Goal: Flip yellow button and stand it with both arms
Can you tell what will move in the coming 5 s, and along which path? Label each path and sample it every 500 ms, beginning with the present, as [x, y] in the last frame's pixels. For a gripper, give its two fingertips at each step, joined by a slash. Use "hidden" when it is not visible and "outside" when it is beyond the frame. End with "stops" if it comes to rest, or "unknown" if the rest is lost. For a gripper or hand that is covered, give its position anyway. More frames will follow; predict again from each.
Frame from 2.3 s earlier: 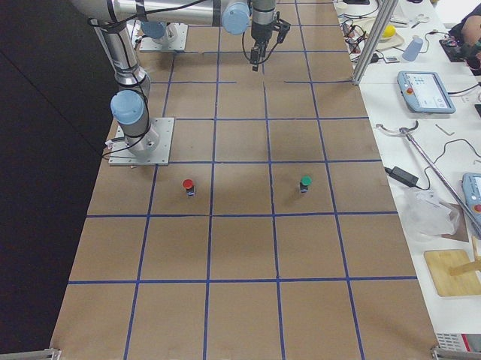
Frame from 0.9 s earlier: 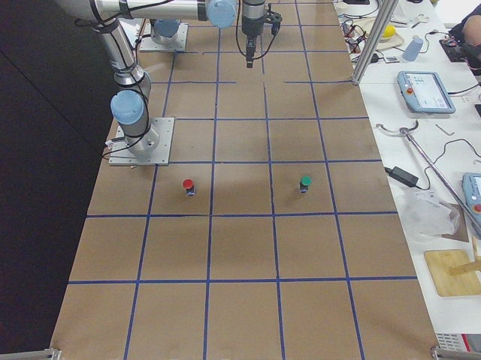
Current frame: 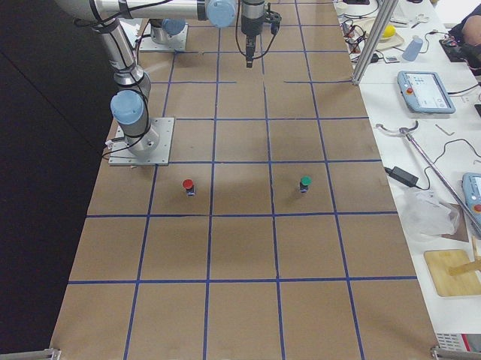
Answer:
black robot gripper: [249, 67]/[249, 63] [249, 67]/[249, 63] [250, 67]/[250, 62] [250, 69]/[250, 64] [249, 62]/[249, 58] [249, 53]/[249, 49] [248, 38]/[248, 34] [247, 17]/[247, 13] [244, 8]/[244, 4] [242, 6]/[241, 2] [241, 6]/[240, 4]

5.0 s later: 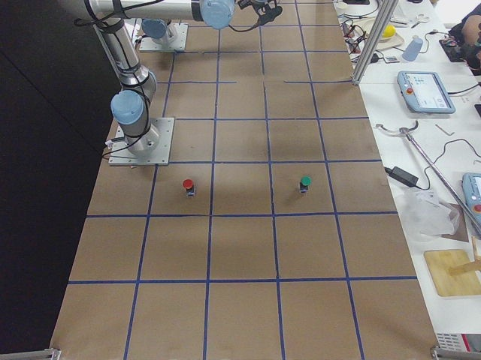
black robot gripper: [241, 6]/[240, 4] [242, 6]/[241, 3] [242, 5]/[241, 3] [246, 26]/[245, 24] [253, 59]/[251, 55] [258, 91]/[256, 87] [261, 124]/[260, 120] [265, 157]/[264, 153] [267, 178]/[266, 174] [268, 179]/[267, 175] [262, 178]/[261, 174]

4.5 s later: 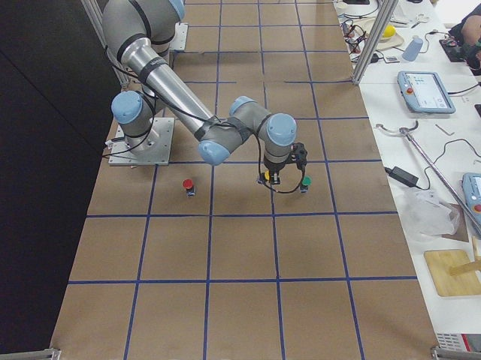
yellow push button: [264, 178] [258, 178] [254, 179] [252, 180] [249, 182] stops
black robot gripper: [268, 179]/[267, 175] [261, 178]/[260, 174] [258, 179]/[256, 175] [256, 180]/[254, 176] [254, 182]/[252, 177] [256, 175]/[255, 170] [262, 164]/[260, 159] [267, 152]/[266, 147] [263, 131]/[263, 125] [256, 104]/[256, 99] [248, 77]/[249, 73]

